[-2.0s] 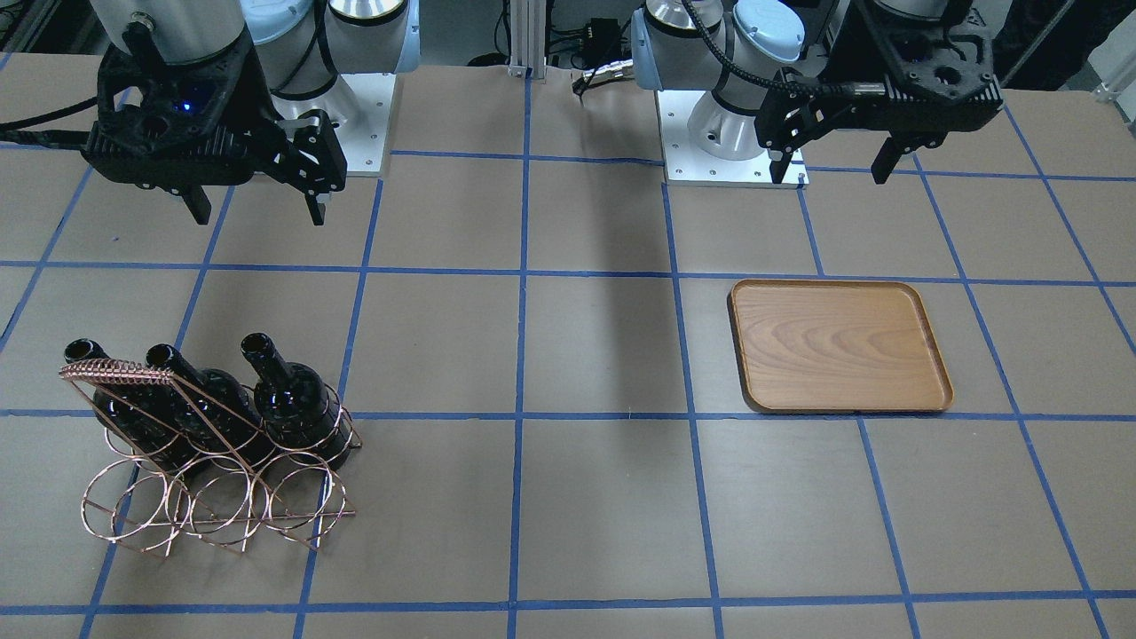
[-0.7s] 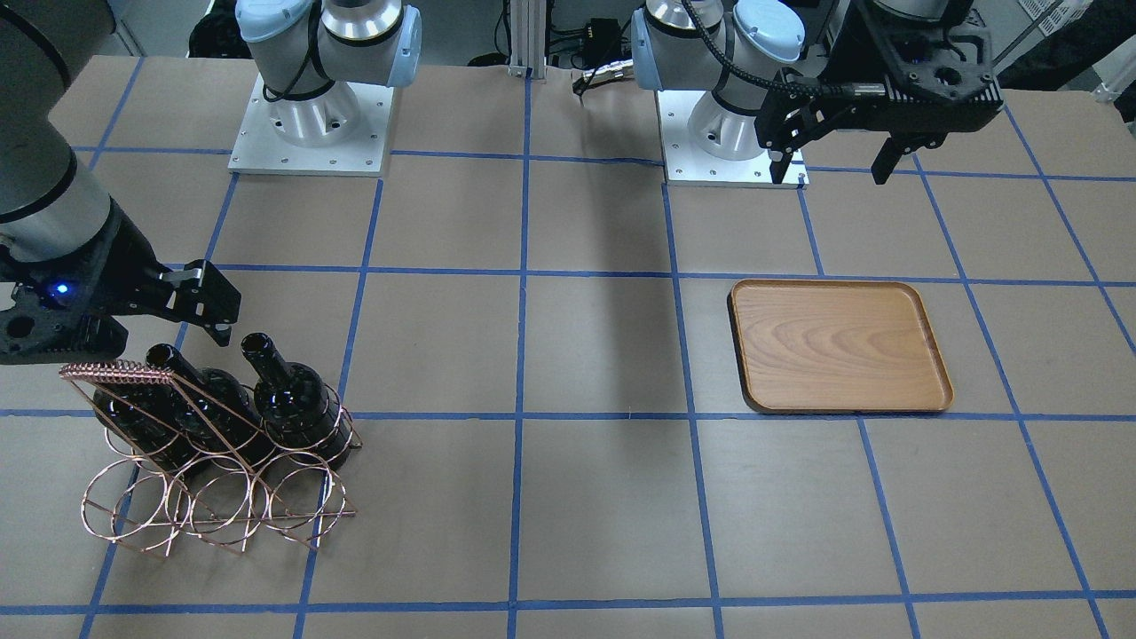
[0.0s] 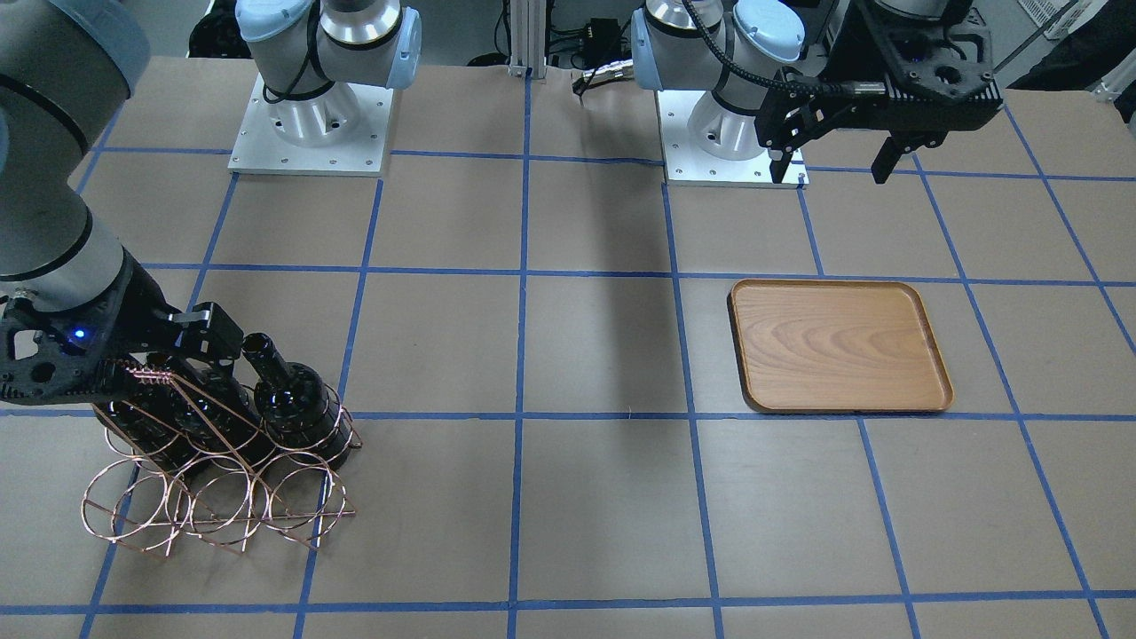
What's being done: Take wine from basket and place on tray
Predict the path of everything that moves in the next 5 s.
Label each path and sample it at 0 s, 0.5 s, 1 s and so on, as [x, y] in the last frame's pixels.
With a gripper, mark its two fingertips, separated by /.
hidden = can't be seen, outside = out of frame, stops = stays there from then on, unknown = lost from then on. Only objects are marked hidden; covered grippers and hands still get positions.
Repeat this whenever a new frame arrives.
dark wine bottle: [211, 405] [211, 405] [210, 401] [208, 396] [209, 337] [241, 263] [398, 285] [494, 304] [525, 320] [555, 336] [557, 337]
robot's right gripper: [231, 374]/[145, 381] [218, 372]/[158, 376] [210, 373]/[167, 376] [199, 370]/[167, 372] [154, 299]/[117, 300] [218, 182]/[179, 180] [411, 200]/[378, 196] [540, 263]/[511, 257] [573, 290]/[547, 284] [578, 291]/[549, 284] [578, 278]/[502, 264]

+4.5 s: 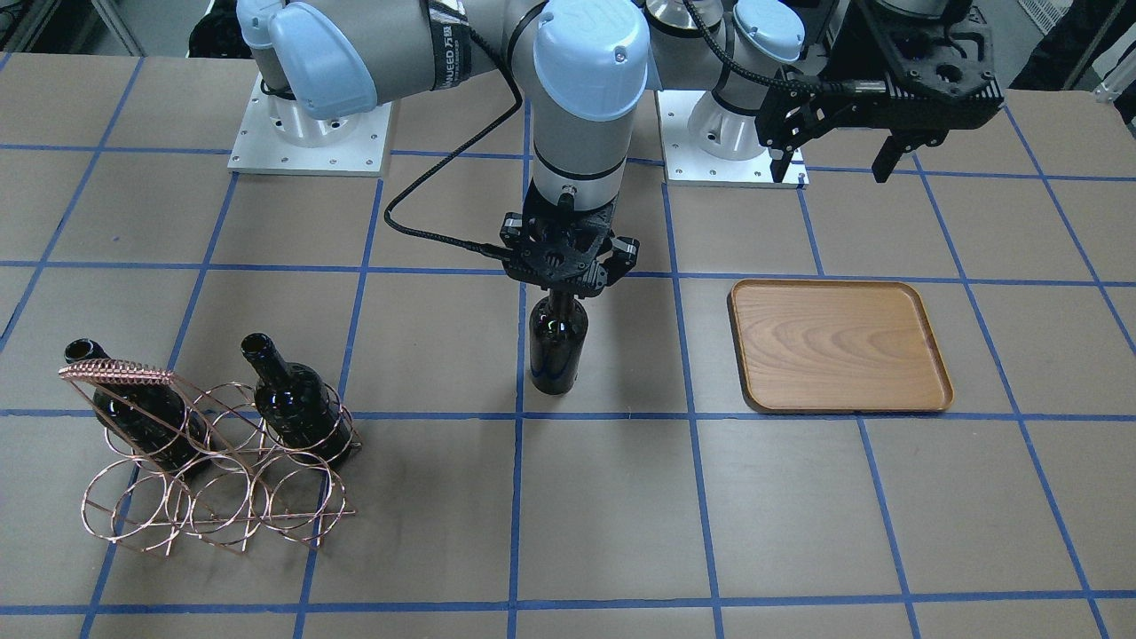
dark wine bottle: [557, 337] [557, 337] [557, 337] [557, 337] [557, 337] [557, 337] [557, 337] [557, 337] [560, 340] [614, 333] [718, 319]
robot's left gripper: [873, 176]/[779, 177] [873, 176]/[779, 176] [873, 176]/[779, 176] [873, 176]/[779, 176] [836, 205]/[747, 210] [674, 262]/[591, 268] [596, 273]/[520, 275] [585, 279]/[532, 279] [572, 288]/[545, 288] [613, 296]/[585, 296] [752, 271]/[723, 270]
robot's right gripper: [578, 291]/[548, 284] [576, 275]/[495, 261] [377, 243]/[278, 239] [296, 227]/[195, 228] [287, 229]/[185, 228] [287, 229]/[184, 228] [292, 231]/[191, 231] stops

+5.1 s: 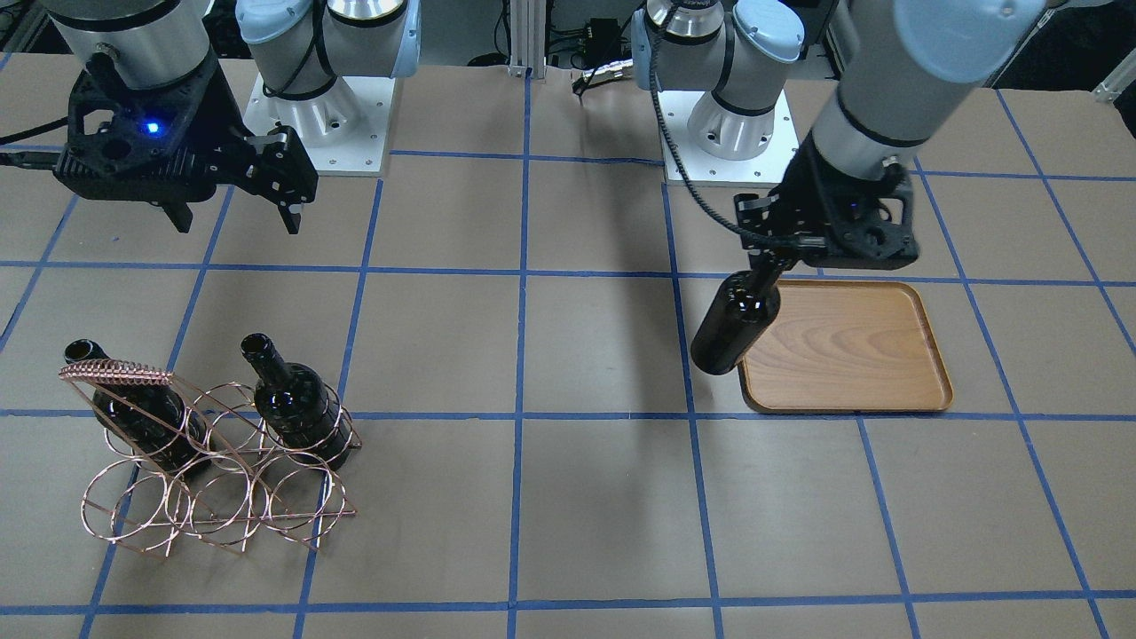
dark wine bottle: [738, 316] [807, 304] [875, 292] stops
robot's left gripper: [784, 262]/[756, 262] [916, 242]/[891, 240] [958, 233]/[933, 232] [951, 237]/[925, 236] [974, 234]/[913, 231] [972, 205]/[896, 210] [854, 202]/[773, 217] [787, 216]/[702, 226] [785, 213]/[701, 223] stops

